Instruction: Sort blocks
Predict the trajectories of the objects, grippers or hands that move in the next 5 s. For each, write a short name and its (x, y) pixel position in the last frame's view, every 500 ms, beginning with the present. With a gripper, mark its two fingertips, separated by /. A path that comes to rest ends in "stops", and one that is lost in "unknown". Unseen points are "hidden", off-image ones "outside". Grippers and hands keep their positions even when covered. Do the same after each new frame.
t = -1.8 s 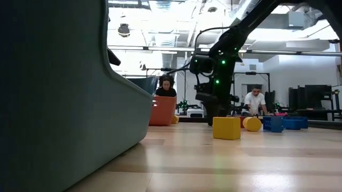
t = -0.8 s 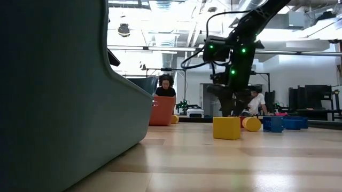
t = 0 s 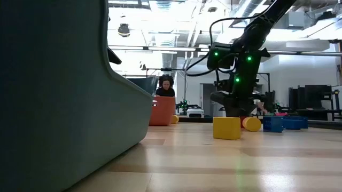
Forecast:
red block: (239, 122) (236, 119) (227, 109) (203, 73) (177, 33) (171, 19) (168, 10) (146, 2) hidden hidden hidden
robot's left gripper: (122, 64)/(121, 65) (123, 63)/(122, 63) (123, 63)/(122, 63) (124, 62)/(123, 62) (126, 57)/(122, 54) (134, 35)/(128, 27) (132, 23)/(123, 11) (102, 19)/(88, 7) (103, 27)/(92, 15) (115, 11)/outside (124, 3)/outside
robot's right gripper: (229, 126)/(238, 125) (226, 125)/(231, 124) (214, 114)/(219, 114) (188, 73)/(192, 75) (164, 30)/(166, 36) outside/(161, 4) outside/(159, 2) outside outside outside outside

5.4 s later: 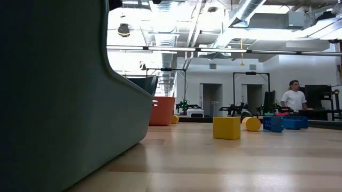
robot's left gripper: (124, 5)/outside outside outside (124, 1)/outside (106, 58)/(106, 56) (101, 80)/(104, 80) (84, 98)/(87, 99) (86, 86)/(89, 85) (100, 61)/(87, 59) (88, 95)/(66, 93) (83, 106)/(60, 101)
robot's right gripper: outside outside outside outside (177, 27)/(184, 38) (180, 62)/(193, 72) (179, 54)/(193, 67) (182, 50)/(195, 64) (186, 52)/(199, 62) (192, 49)/(203, 60) (192, 51)/(204, 61)

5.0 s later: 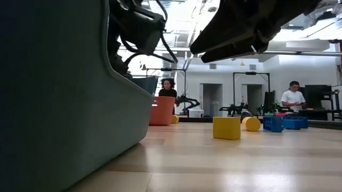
robot's left gripper: (83, 106)/(60, 101) (84, 107)/(62, 98) (67, 112)/(45, 101) (68, 116)/(59, 113) (108, 104)/(100, 103) (110, 109)/(93, 108) (106, 125)/(88, 127) (101, 95)/(94, 95) (97, 79)/(98, 80) (72, 100)/(74, 101) (85, 93)/(87, 94)
robot's right gripper: (192, 51)/(204, 61) (195, 51)/(206, 61) (195, 52)/(206, 61) (195, 52)/(206, 61) (196, 54)/(207, 63) (199, 53)/(210, 63) (200, 53)/(211, 62) (200, 53)/(211, 63) (199, 51)/(210, 61) stops

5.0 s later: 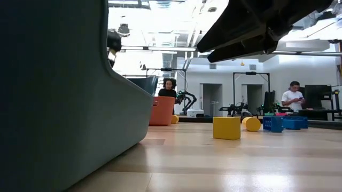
robot's left gripper: (85, 93)/(87, 94) (100, 82)/(91, 82) (76, 104)/(65, 104) (64, 114)/(52, 114) (63, 112)/(50, 112) (60, 110)/(47, 111) (51, 122)/(37, 123) (67, 100)/(55, 100) (48, 106)/(34, 106) (69, 119)/(56, 120) (138, 100)/(130, 104)

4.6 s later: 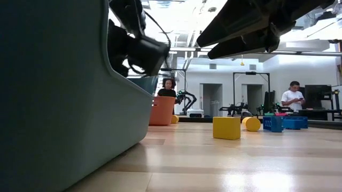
robot's left gripper: (82, 122)/(71, 124) (145, 93)/(139, 96) (141, 104)/(141, 106) (131, 120)/(129, 124) (132, 127)/(130, 131) (128, 103)/(125, 105) (87, 75)/(87, 76) (72, 96)/(75, 97) (72, 96)/(76, 97) (108, 57)/(107, 55) (102, 29)/(89, 27)
robot's right gripper: (200, 43)/(211, 57) (205, 47)/(217, 58) (204, 48)/(216, 58) (207, 49)/(218, 59) (207, 49)/(218, 59) (207, 49)/(218, 59) (208, 47)/(219, 58) (200, 39)/(211, 53) (203, 42)/(213, 55) (210, 50)/(221, 59) (204, 64)/(215, 71)

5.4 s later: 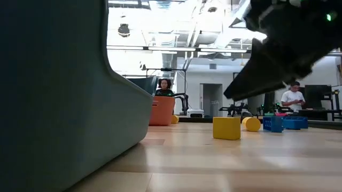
yellow cube: (227, 129) (227, 129) (195, 75) (167, 29) (158, 5) (157, 1) (157, 0) hidden hidden hidden hidden
robot's left gripper: (97, 27)/(85, 20) (94, 27)/(85, 21) (97, 27)/(89, 27) (116, 23)/(110, 32) (132, 10)/(128, 15) outside/(150, 1) outside outside outside outside outside
robot's right gripper: (222, 94)/(231, 98) (213, 131)/(225, 128) (202, 113)/(205, 112) (160, 23)/(161, 32) outside/(152, 8) outside/(151, 2) outside outside outside outside outside

